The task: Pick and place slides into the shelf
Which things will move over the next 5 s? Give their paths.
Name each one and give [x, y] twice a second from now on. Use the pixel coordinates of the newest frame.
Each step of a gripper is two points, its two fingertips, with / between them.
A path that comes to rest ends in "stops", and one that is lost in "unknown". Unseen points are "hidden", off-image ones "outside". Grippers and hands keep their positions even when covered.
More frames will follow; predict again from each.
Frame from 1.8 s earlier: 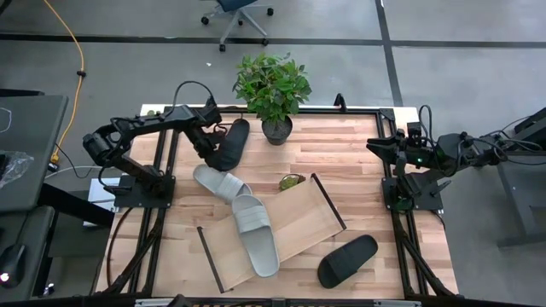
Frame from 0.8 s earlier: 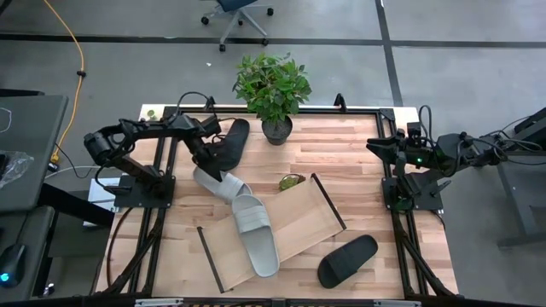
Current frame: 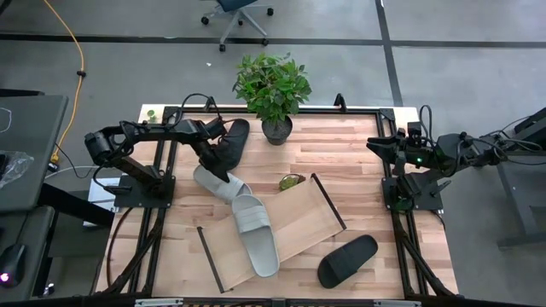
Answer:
light gray slide sandal: [223, 184] [223, 184] [223, 184] [223, 184] [222, 184] [222, 181] [221, 166] [216, 142] [202, 117] [200, 103] [230, 97]
robot's left gripper: [223, 179]/[228, 183] [225, 180]/[230, 184] [227, 180]/[230, 182] [228, 181]/[228, 181] [228, 182]/[228, 182] [225, 180]/[225, 180] [222, 166]/[222, 166] [220, 140]/[220, 140] [196, 119]/[196, 119] [181, 93]/[181, 93] [206, 77]/[206, 77]

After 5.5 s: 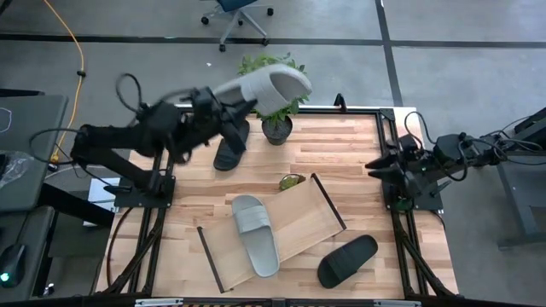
light gray slide sandal: [261, 92] [260, 136] [272, 144] [272, 156] [273, 157] [274, 158] [285, 152] [304, 158] [307, 178] [297, 188] [286, 189]
robot's left gripper: [256, 99]/[256, 99] [259, 142]/[259, 142] [269, 154]/[269, 154] [269, 163]/[269, 163] [270, 165]/[270, 165] [270, 166]/[270, 166] [270, 164]/[272, 168] [254, 149]/[260, 162] [247, 161]/[251, 173] [257, 166]/[259, 178] [267, 160]/[268, 171]
robot's right gripper: [367, 174]/[364, 167] [377, 166]/[371, 158] [352, 164]/[344, 148] [331, 166]/[323, 148] [309, 164]/[305, 143] [303, 153]/[302, 145] [313, 133]/[314, 132] [334, 136]/[334, 135] [335, 154]/[335, 153] [315, 171]/[315, 170] [297, 179]/[296, 178]

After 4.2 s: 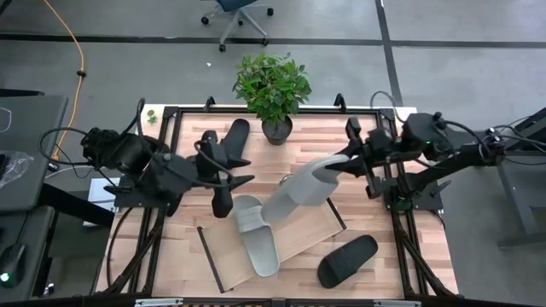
light gray slide sandal: [304, 187] [293, 188] [281, 190] [270, 187] [263, 173] [261, 166] [259, 166] [254, 165] [248, 164] [233, 153] [219, 149]
robot's left gripper: [250, 165]/[254, 177] [263, 162]/[265, 173] [267, 158]/[268, 170] [268, 148]/[267, 159] [265, 141]/[263, 151] [264, 143]/[263, 153] [261, 146]/[260, 153] [260, 146]/[260, 148] [253, 146]/[253, 148] [230, 129]/[230, 130] [212, 126]/[212, 128]
robot's right gripper: [326, 164]/[326, 162] [307, 175]/[307, 174] [290, 176]/[290, 175] [279, 165]/[278, 164] [271, 151]/[271, 150] [264, 150]/[264, 149] [264, 150]/[264, 148] [264, 152]/[263, 147] [286, 132]/[286, 119] [325, 120]/[327, 108] [334, 131]/[335, 120]

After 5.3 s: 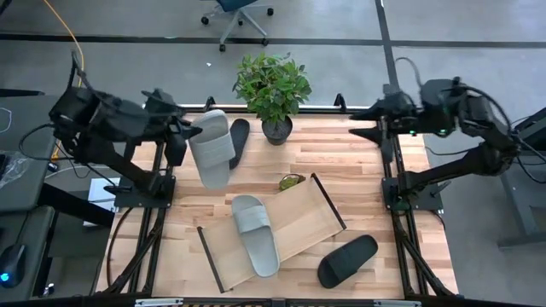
light gray slide sandal: [212, 148] [218, 173] [218, 191] [219, 201] [225, 211] [231, 220] [233, 229] [234, 238] [237, 246] [241, 252] [241, 257]
light gray slide sandal: [256, 235] [260, 238] [262, 240] [264, 241] [267, 242] [270, 243] stops
robot's left gripper: [201, 128]/[202, 130] [210, 163]/[211, 164] [203, 171]/[204, 172] [206, 180]/[207, 181] [214, 192]/[215, 193] [220, 197]/[221, 198] [219, 204]/[220, 205] [221, 211]/[222, 212] [224, 221]/[225, 221] [228, 226]/[229, 227] [229, 232]/[229, 232]
robot's right gripper: [349, 130]/[349, 119] [376, 125]/[377, 116] [375, 128]/[377, 119] [375, 124]/[378, 115] stops

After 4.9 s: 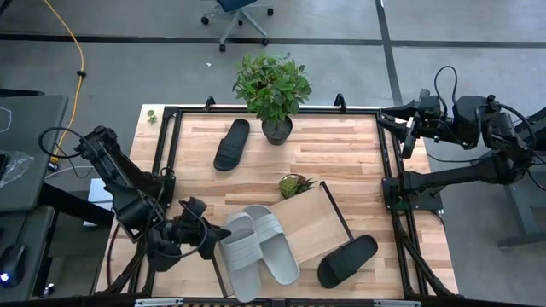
robot's left gripper: [229, 232]/[230, 233] [224, 231]/[226, 232] [220, 232]/[224, 235] [213, 230]/[220, 236] [209, 228]/[215, 236] [204, 226]/[210, 235] [200, 222]/[207, 231] [197, 220]/[203, 229] [200, 220]/[207, 229] [202, 218]/[208, 228] [202, 241]/[207, 251]

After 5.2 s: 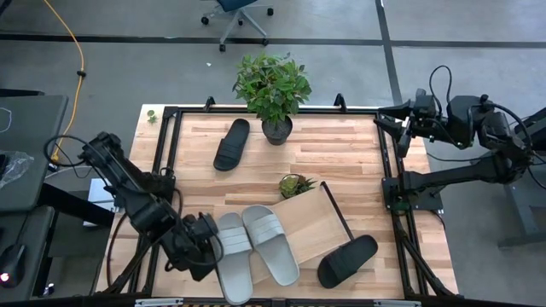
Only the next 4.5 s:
robot's left gripper: [210, 250]/[214, 261] [216, 255]/[221, 266] [216, 260]/[220, 270] [216, 252]/[218, 258] [214, 255]/[216, 261] [216, 252]/[219, 257] [216, 246]/[218, 252] [221, 236]/[223, 242] [233, 205]/[235, 211] [234, 205]/[236, 212]
robot's right gripper: [372, 120]/[376, 111] [372, 120]/[376, 111] [372, 121]/[375, 111] [372, 121]/[375, 111] [372, 121]/[376, 112] [371, 120]/[374, 111] [370, 122]/[373, 113] [368, 131]/[370, 122] [326, 184]/[325, 177] [311, 210]/[311, 207]

